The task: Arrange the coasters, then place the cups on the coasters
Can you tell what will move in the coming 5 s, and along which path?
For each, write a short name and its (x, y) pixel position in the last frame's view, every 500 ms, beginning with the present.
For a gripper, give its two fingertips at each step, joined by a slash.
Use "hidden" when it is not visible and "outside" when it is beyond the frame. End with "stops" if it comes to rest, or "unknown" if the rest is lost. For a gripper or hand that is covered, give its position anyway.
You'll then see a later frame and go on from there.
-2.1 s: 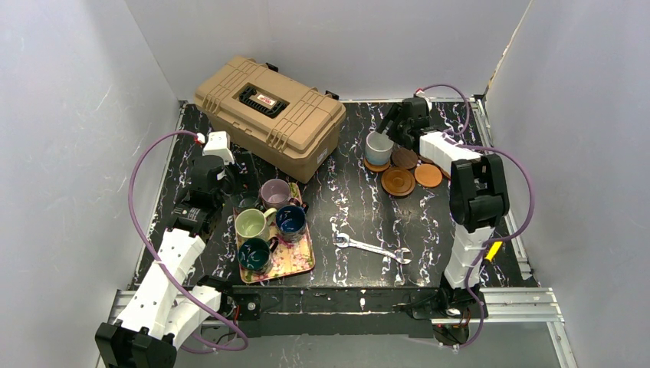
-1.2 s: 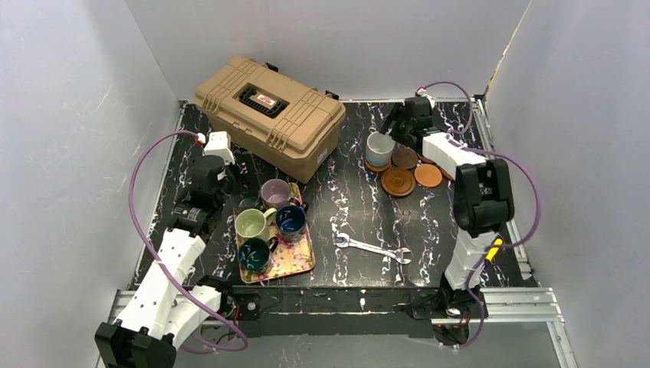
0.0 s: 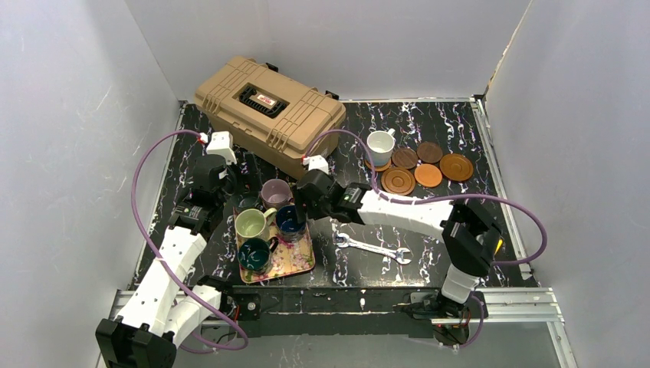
navy blue mug: (291, 223) (291, 226) (294, 228) (336, 201) (379, 173) (417, 148) (414, 147) (410, 149) stops
right gripper: (296, 203)/(301, 222) (293, 214)/(298, 224) (294, 216)/(299, 224) (340, 190)/(345, 196) (387, 163)/(391, 169) (428, 138)/(433, 143) (425, 136)/(430, 141) (420, 137)/(425, 142) (417, 137)/(422, 141) (417, 140)/(424, 142) (420, 133)/(433, 134)

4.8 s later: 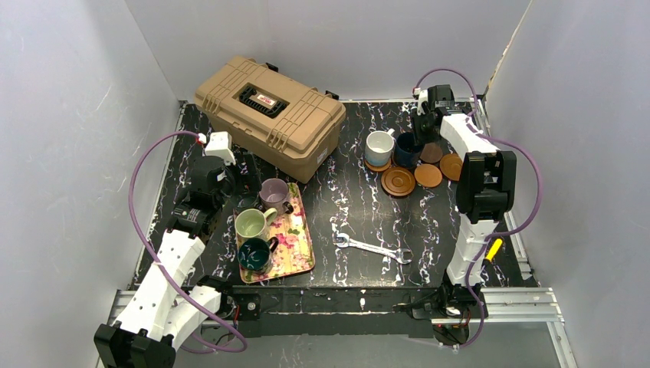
dark green mug: (256, 255) (256, 255) (256, 255) (256, 255) (257, 257) (274, 248) (336, 200) (397, 156) (441, 132) (440, 144) (438, 144)
right gripper: (415, 142)/(427, 142) (426, 121)/(441, 124) (362, 164)/(373, 175) (289, 219)/(296, 236) (257, 247)/(263, 262) (273, 243)/(279, 249) (341, 192)/(347, 197) (406, 145)/(412, 150) (452, 121)/(457, 126) (451, 130)/(456, 136) (449, 131)/(454, 136)

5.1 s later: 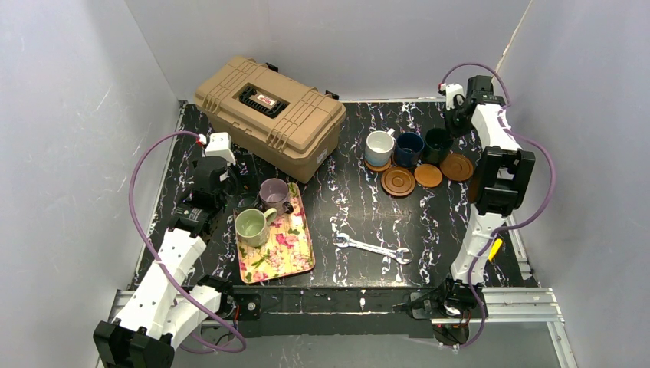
light green mug: (253, 227) (253, 227) (253, 227) (253, 227) (253, 227) (253, 227) (253, 227) (262, 233) (305, 203) (342, 185) (370, 180)
left gripper: (198, 160)/(245, 156) (198, 160)/(245, 156) (198, 160)/(245, 156) (197, 160)/(244, 155) (193, 161)/(242, 155) (188, 162)/(239, 154) stops
right gripper: (448, 131)/(453, 136) (445, 133)/(452, 136) (441, 134)/(451, 135) (427, 140)/(438, 142) (360, 169)/(368, 179) (294, 198)/(297, 216) (258, 218)/(261, 234) (264, 222)/(269, 231) (312, 192)/(317, 199) (351, 176)/(356, 181) (380, 171)/(386, 175)

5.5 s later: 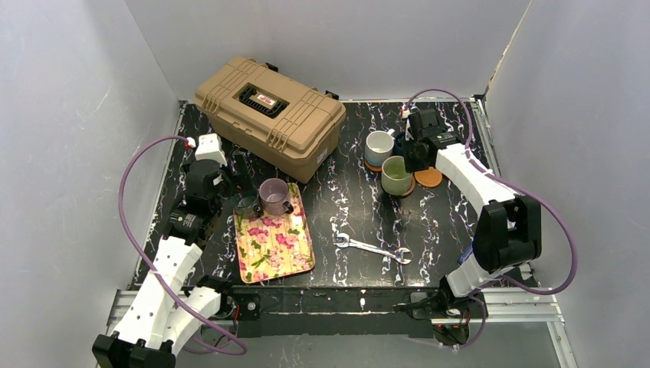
right gripper: (408, 167)/(414, 170) (408, 168)/(414, 172) (410, 169)/(416, 172) (409, 170)/(420, 172) (409, 167)/(424, 169) (389, 167)/(406, 173) (324, 187)/(334, 199) (282, 202)/(288, 217) (287, 206)/(292, 215) (288, 202)/(292, 209) (283, 202)/(288, 209)

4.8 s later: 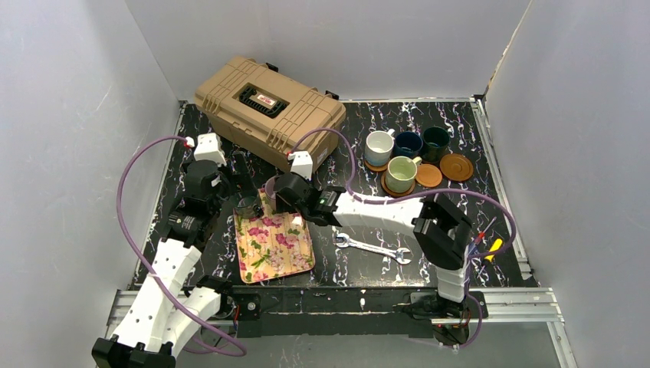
mauve mug: (280, 193) (280, 191) (281, 191) (281, 195) (300, 194) (352, 178) (403, 161) (437, 153) (437, 161) (437, 167) (435, 168)
right gripper: (282, 202)/(287, 210) (283, 200)/(288, 207) (284, 200)/(289, 207) (286, 200)/(291, 207) (308, 194)/(313, 200) (360, 178)/(365, 184) (413, 161)/(418, 167) (448, 153)/(453, 159) (450, 159)/(455, 165) (451, 164)/(456, 169) (448, 165)/(453, 170)

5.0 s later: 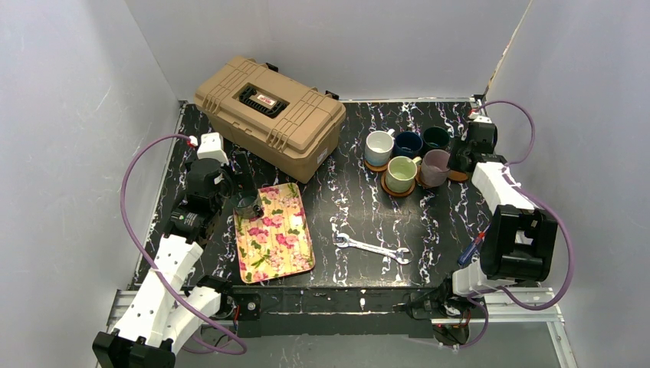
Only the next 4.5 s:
left gripper: (189, 163)/(240, 153) (190, 162)/(241, 153) (190, 162)/(241, 153) (190, 162)/(241, 153) (190, 162)/(241, 153) (192, 160)/(241, 153) (182, 161)/(233, 151) (172, 164)/(224, 150) (176, 163)/(228, 149) (178, 163)/(229, 149)
right gripper: (448, 165)/(453, 170) (446, 165)/(451, 170) (446, 165)/(452, 170) (445, 164)/(454, 171) (444, 155)/(460, 165) (361, 183)/(378, 190) (292, 206)/(306, 217) (244, 211)/(254, 232) (252, 197)/(263, 216) (252, 209)/(266, 215)

